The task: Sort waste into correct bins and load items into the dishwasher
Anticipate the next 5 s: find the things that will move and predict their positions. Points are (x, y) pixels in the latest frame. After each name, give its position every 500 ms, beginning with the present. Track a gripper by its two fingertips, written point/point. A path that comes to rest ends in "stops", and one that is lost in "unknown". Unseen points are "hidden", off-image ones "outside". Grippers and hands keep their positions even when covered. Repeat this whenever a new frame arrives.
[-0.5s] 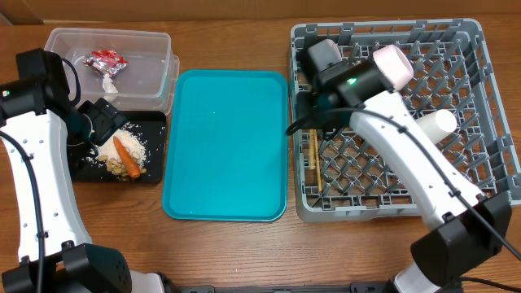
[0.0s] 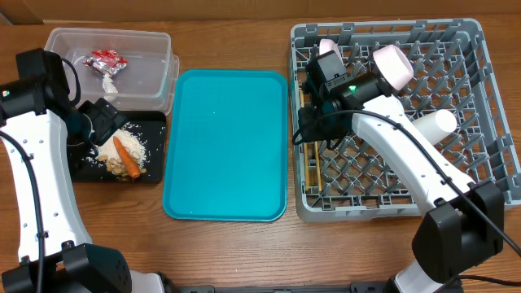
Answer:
robot's left gripper: (89, 163)/(120, 128) (120, 136)/(161, 116) (152, 156)/(196, 153) (147, 181)/(192, 178) (151, 182)/(194, 177) (155, 182)/(197, 177) (161, 186)/(201, 180) (164, 191)/(203, 183) (164, 191)/(203, 184) (141, 156)/(185, 150) (118, 168)/(163, 159)
robot's right gripper: (302, 134)/(318, 132) (313, 100)/(354, 99) (367, 119)/(408, 125) (385, 166)/(431, 170) (386, 167)/(432, 171) (385, 159)/(433, 157) (377, 161)/(422, 156) (367, 168)/(410, 160) stops

